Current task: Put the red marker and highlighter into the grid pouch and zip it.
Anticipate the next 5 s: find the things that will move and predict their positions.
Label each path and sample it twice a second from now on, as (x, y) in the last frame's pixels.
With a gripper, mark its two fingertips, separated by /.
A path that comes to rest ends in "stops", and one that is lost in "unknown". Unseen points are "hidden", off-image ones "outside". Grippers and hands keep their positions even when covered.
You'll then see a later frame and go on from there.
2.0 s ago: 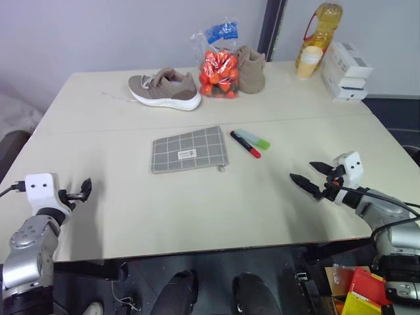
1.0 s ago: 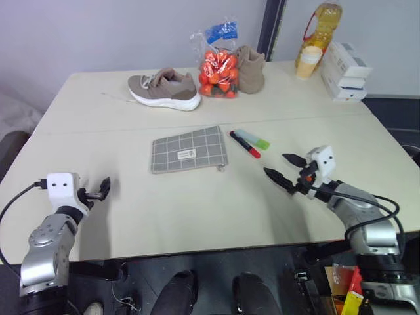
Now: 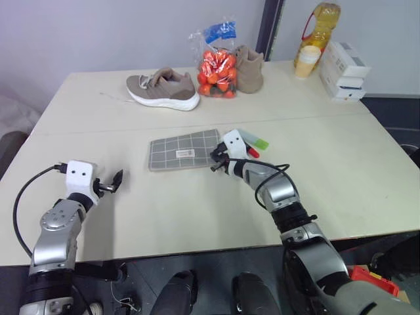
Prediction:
gray grid pouch: (185, 150) (183, 151) (186, 150) (180, 146) (175, 143) (178, 142) (184, 145) (182, 151) (183, 146) (187, 146) (192, 145)
left gripper: (123, 169)/(121, 175) (129, 146)/(146, 168) (159, 139)/(164, 168) (156, 145)/(160, 164) (152, 151)/(156, 159) (157, 153)/(160, 157) (163, 154)/(167, 157) (164, 156)/(167, 159) (165, 160)/(169, 164) (172, 162)/(175, 165) (174, 162)/(177, 165)
right gripper: (211, 156)/(211, 152) (209, 157)/(209, 153) (211, 157)/(211, 154) (210, 154)/(216, 145) (209, 151)/(221, 136) (201, 149)/(214, 139) (192, 155)/(194, 153) (180, 163)/(183, 160) (189, 153)/(192, 150) (183, 158)/(186, 156) (172, 168)/(175, 165)

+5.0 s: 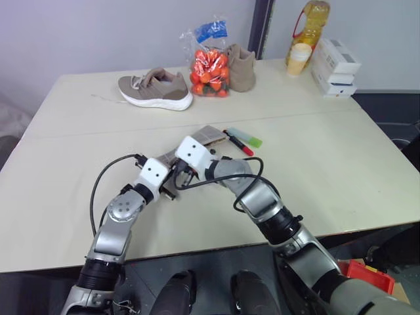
gray grid pouch: (192, 145) (198, 138) (163, 142) (167, 140) (172, 138) (182, 141) (191, 151) (188, 149) (181, 144) (180, 142) (192, 140)
red and black marker: (238, 142) (238, 142) (238, 142) (229, 143) (219, 143) (215, 148) (209, 157) (204, 152) (192, 146) (191, 144) (201, 140)
green highlighter: (245, 137) (245, 137) (245, 137) (247, 137) (249, 137) (249, 137) (249, 137) (249, 137) (249, 137) (247, 133) (231, 145)
left gripper: (174, 162)/(177, 165) (177, 155)/(180, 157) (146, 156)/(148, 159) (150, 155)/(152, 158) (155, 153)/(157, 156) (163, 156)/(166, 159) (171, 164)/(174, 169) (167, 162)/(171, 166) (161, 160)/(164, 163) (161, 159)/(165, 161) (173, 152)/(176, 155)
right gripper: (172, 168)/(175, 165) (177, 183)/(181, 165) (231, 156)/(243, 142) (231, 155)/(241, 145) (227, 155)/(233, 148) (224, 158)/(228, 152) (216, 159)/(217, 153) (221, 161)/(225, 137) (243, 147)/(258, 133) (251, 144)/(256, 140) (240, 158)/(248, 148)

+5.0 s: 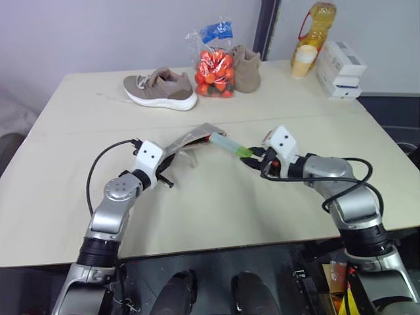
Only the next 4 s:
gray grid pouch: (192, 140) (200, 144) (205, 148) (207, 149) (215, 139) (234, 142) (236, 143) (222, 139) (211, 157)
red and black marker: (201, 140) (213, 142) (215, 150) hidden (228, 136) hidden hidden hidden hidden
green highlighter: (231, 145) (223, 151) (220, 158) (219, 153) (223, 138) hidden hidden hidden hidden
left gripper: (173, 152)/(176, 155) (181, 158)/(184, 161) (188, 165)/(190, 171) (186, 165)/(189, 170) (192, 149)/(194, 152) (207, 152)/(209, 155) (209, 152)/(211, 155) (194, 148)/(198, 153) (174, 159)/(184, 170)
right gripper: (240, 158)/(248, 148) (232, 161)/(240, 151) (224, 165)/(230, 156) (224, 171)/(234, 147) (233, 169)/(245, 139) (203, 164)/(222, 149) (213, 155)/(215, 152) (250, 135)/(254, 131) (266, 158)/(274, 149)

